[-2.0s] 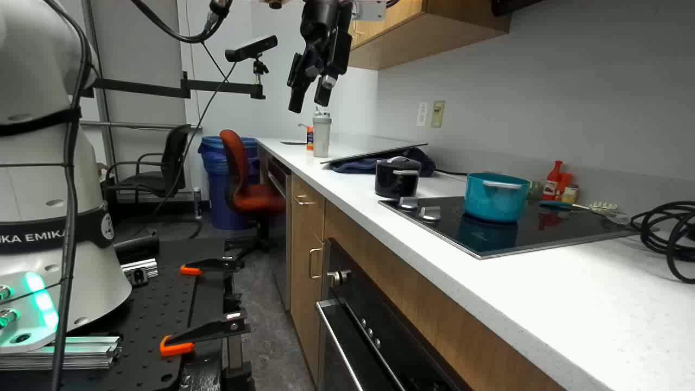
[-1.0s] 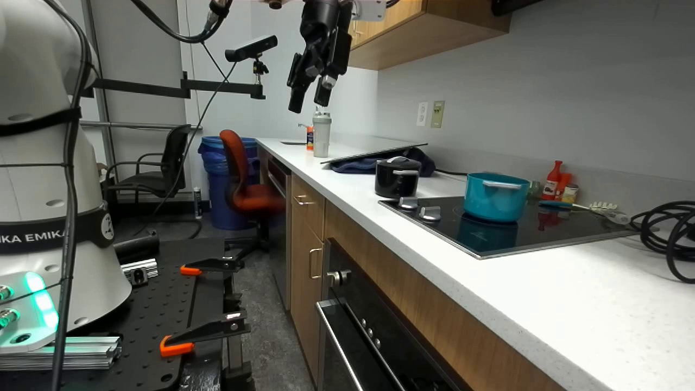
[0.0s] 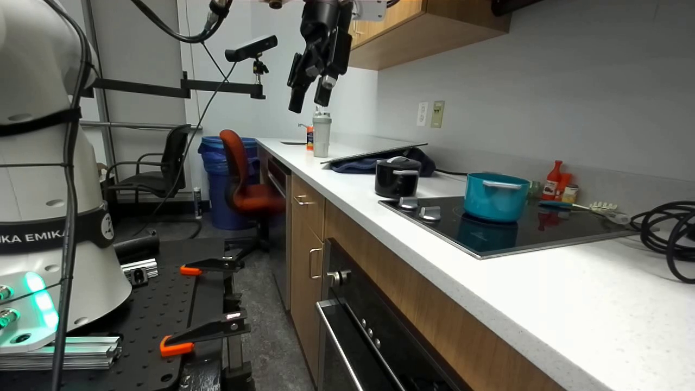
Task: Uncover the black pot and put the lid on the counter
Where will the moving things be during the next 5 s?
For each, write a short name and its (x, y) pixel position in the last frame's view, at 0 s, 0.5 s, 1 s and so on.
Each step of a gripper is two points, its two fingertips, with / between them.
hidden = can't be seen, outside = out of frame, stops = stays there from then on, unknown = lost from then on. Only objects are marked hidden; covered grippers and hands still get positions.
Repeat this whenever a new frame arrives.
gripper: (322, 104)/(297, 112) (330, 99)/(304, 108) (342, 87)/(313, 99) (343, 88)/(314, 100) (342, 88)/(314, 100) (347, 99)/(317, 109) (368, 114)/(338, 120) (381, 118)/(353, 121) (397, 118)/(371, 120) (410, 128)/(386, 131) (409, 140)/(388, 141)

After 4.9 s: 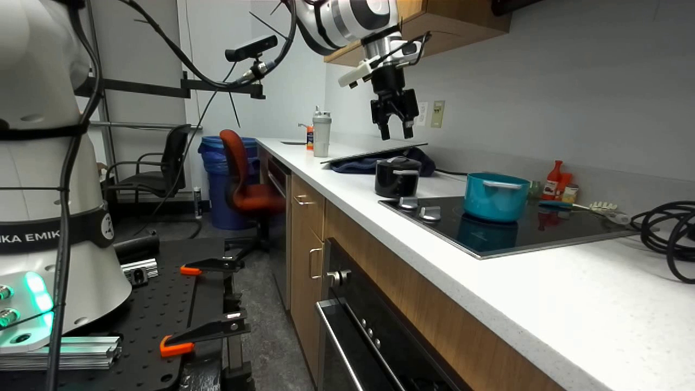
dark pot lid: (397, 162) (397, 162) (397, 162) (400, 162) (401, 162) (395, 148) (375, 144) (355, 153) (353, 168) (354, 183) (354, 186)
gripper: (409, 137)/(388, 139) (412, 147)/(392, 148) (412, 157)/(393, 155) (409, 161)/(398, 160) (407, 160)/(403, 159) (402, 147)/(398, 146) (381, 136)/(378, 136) (358, 149)/(355, 149) (357, 165)/(353, 165) (368, 166)/(355, 165) (374, 162)/(354, 161)

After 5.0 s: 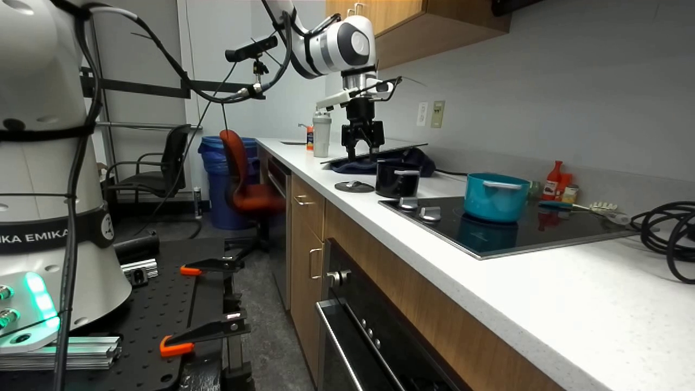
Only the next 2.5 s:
gripper: (374, 162)/(354, 161) (381, 159)/(361, 159) (380, 155)/(361, 156) (370, 158)/(357, 159) (355, 143)/(347, 147) (338, 129)/(334, 134)

